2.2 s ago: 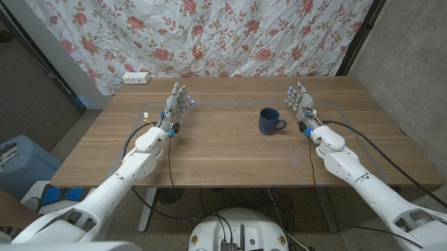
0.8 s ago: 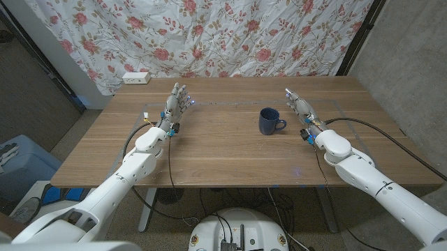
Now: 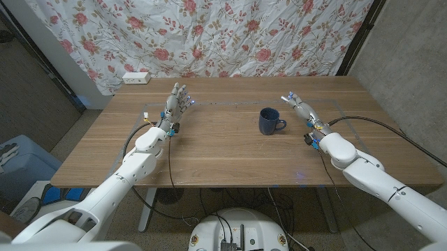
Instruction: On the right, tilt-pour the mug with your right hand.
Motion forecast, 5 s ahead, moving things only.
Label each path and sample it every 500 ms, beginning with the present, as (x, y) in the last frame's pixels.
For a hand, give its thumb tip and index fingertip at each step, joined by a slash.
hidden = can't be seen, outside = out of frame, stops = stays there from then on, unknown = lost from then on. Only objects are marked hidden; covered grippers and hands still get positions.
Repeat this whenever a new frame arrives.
right robot hand: (281, 97)/(291, 93) (277, 103)/(287, 95) (271, 109)/(283, 96) (266, 115)/(279, 99) (264, 120)/(276, 102) (264, 124)/(275, 104) (264, 126)/(274, 106) (263, 126)/(273, 107) (262, 127)/(272, 108) stops

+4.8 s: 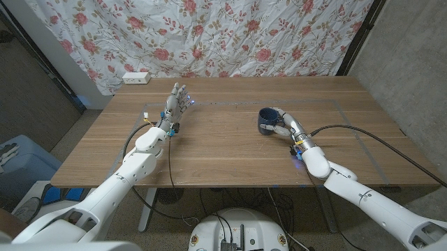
dark blue mug: (269, 121) (268, 121) (268, 120) (269, 118) (271, 116) (273, 113) (275, 112) (277, 111) stops
right robot hand: (261, 125)/(270, 109) (261, 125)/(270, 109) (261, 124)/(270, 108) (261, 122)/(272, 106) (263, 119)/(274, 103) (265, 117)/(277, 101) (267, 115)/(279, 98) (268, 115)/(279, 97) (269, 117)/(277, 97) (269, 119)/(276, 98) (272, 119)/(277, 97)

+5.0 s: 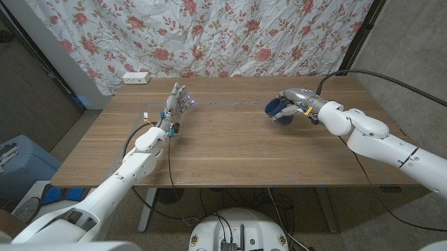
dark blue mug: (280, 112) (283, 111) (285, 111) (286, 113) (287, 114) (288, 115) (291, 116) (291, 116) (291, 114) (290, 112) (289, 110)
right robot hand: (272, 119)/(277, 97) (275, 120)/(278, 97) (279, 121)/(279, 97) (281, 123)/(279, 99) (283, 126)/(278, 101) (286, 127)/(279, 102) (288, 127)/(280, 103) (289, 126)/(281, 103) (288, 125)/(281, 102) (286, 123)/(283, 99) (284, 120)/(284, 96)

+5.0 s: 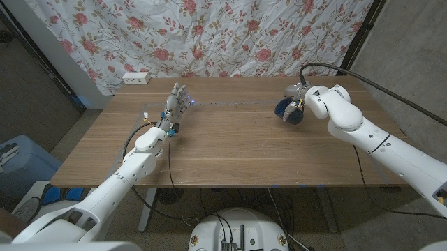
dark blue mug: (289, 110) (289, 110) (288, 109) (287, 110) (285, 112) (284, 114) (283, 116) stops
right robot hand: (284, 120)/(284, 96) (282, 117)/(287, 94) (280, 115)/(288, 94) (279, 115)/(289, 96) (278, 116)/(289, 98) (277, 117)/(288, 100) (276, 118)/(288, 103) (276, 120)/(288, 104) stops

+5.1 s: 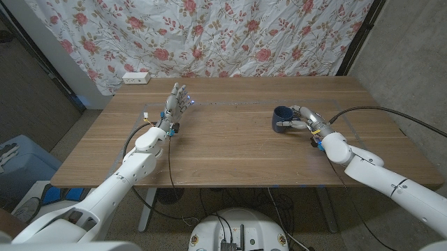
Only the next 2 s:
robot's right hand: (281, 119) (280, 117) (278, 115) (279, 113) (280, 109)

